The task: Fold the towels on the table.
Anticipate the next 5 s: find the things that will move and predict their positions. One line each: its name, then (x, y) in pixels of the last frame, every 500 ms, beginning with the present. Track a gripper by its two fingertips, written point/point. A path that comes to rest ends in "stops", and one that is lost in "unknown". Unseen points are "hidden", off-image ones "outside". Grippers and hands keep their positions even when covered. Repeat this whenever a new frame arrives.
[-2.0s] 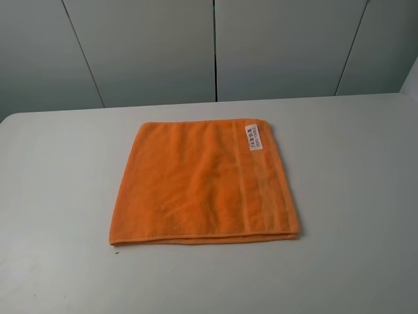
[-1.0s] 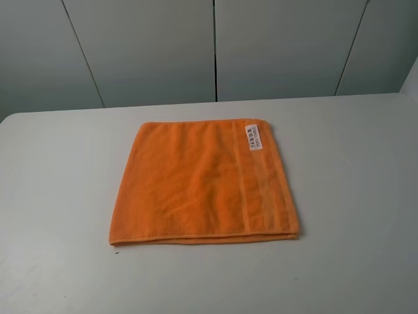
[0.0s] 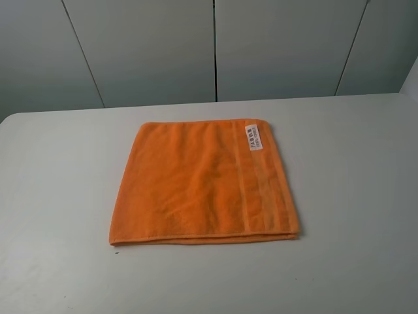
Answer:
left gripper: outside (31, 129)/(0, 92) (78, 167)/(64, 133) (94, 214)/(88, 171) (94, 235)/(95, 190) (98, 235)/(98, 190) (102, 233)/(101, 188) (105, 229)/(104, 185) (112, 230)/(111, 186) (122, 255)/(124, 211) (131, 262)/(131, 219)
right gripper: outside outside (332, 221)/(340, 160) (291, 256)/(288, 202) (280, 268)/(274, 222) (291, 254)/(286, 211) (289, 258)/(283, 216) (289, 262)/(283, 220) (289, 262)/(283, 220) (287, 262)/(281, 220) (281, 263)/(277, 220)

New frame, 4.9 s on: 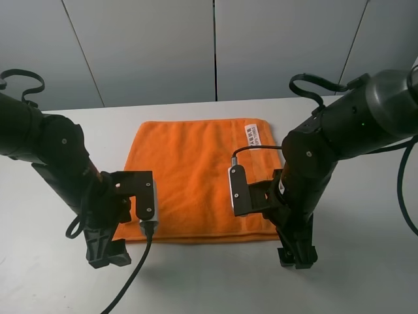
left gripper: (130, 262)/(130, 219) (135, 263)/(136, 220) (137, 258)/(138, 217) (136, 256)/(138, 214) (136, 252)/(139, 210) (137, 248)/(140, 206) (135, 249)/(140, 207) (135, 253)/(140, 210) (135, 253)/(140, 211) (140, 230)/(139, 218) (139, 229)/(138, 219)
right gripper: (281, 263)/(277, 220) (280, 263)/(276, 220) (279, 263)/(275, 220) (278, 263)/(275, 220) (278, 263)/(274, 220) (277, 262)/(273, 220) (276, 262)/(272, 220) (273, 261)/(269, 219) (266, 252)/(263, 217) (260, 229)/(259, 217) (262, 228)/(261, 218)

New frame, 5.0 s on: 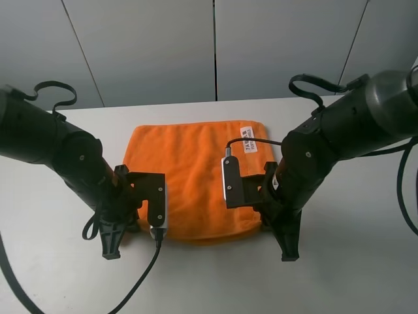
orange towel: (199, 183) (190, 174) (185, 164) (183, 154) (185, 144) (184, 147) (183, 145) (185, 141) (190, 139) (198, 141) (202, 141)
left gripper: (139, 229)/(138, 219) (125, 215)/(125, 207) (115, 192)/(116, 185) (111, 148)/(111, 143) (121, 125)/(119, 120) (128, 127)/(126, 122) (131, 125)/(130, 120) (135, 119)/(134, 114) (137, 119)/(135, 114) (130, 129)/(128, 121) (131, 130)/(130, 122)
right gripper: (262, 228)/(261, 218) (261, 206)/(260, 198) (254, 171)/(254, 165) (247, 141)/(246, 136) (246, 119)/(246, 114) (244, 125)/(244, 119) (241, 125)/(241, 120) (243, 121)/(243, 117) (249, 123)/(249, 117) (259, 130)/(258, 121) (264, 133)/(266, 125)

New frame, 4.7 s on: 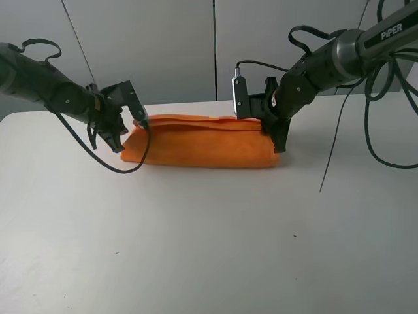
orange towel: (201, 141) (203, 140) (204, 139) (204, 139) (204, 139) (204, 140) (204, 140) (200, 140) (195, 138) (187, 136) (177, 135)
left gripper: (128, 132)/(125, 124) (133, 128)/(133, 121) (139, 124)/(141, 118) (123, 139)/(140, 136) (108, 153)/(138, 152) stops
right gripper: (262, 132)/(261, 123) (265, 134)/(269, 126) (268, 136)/(276, 129) (259, 139)/(284, 143) (250, 141)/(288, 154) (247, 139)/(283, 155) (236, 135)/(273, 153) (231, 136)/(261, 148) (237, 135)/(246, 137) (222, 120)/(230, 122) (192, 116)/(200, 119)

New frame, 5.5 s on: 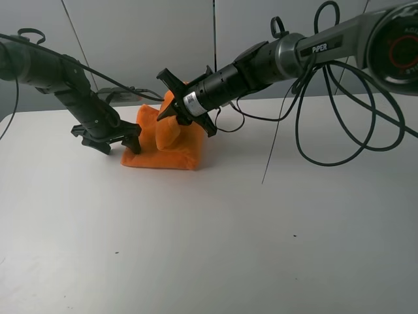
left gripper: (108, 154)/(138, 154) (99, 144)/(130, 143) (82, 124)/(114, 122) (59, 102)/(95, 99) (31, 77)/(73, 72) (4, 53)/(50, 46) outside outside outside outside outside
right gripper: (157, 120)/(165, 123) (150, 124)/(159, 128) (150, 128)/(160, 133) (146, 124)/(163, 130) (138, 111)/(170, 121) (130, 99)/(176, 111) (281, 88)/(344, 78) (405, 105)/(417, 108) outside outside outside

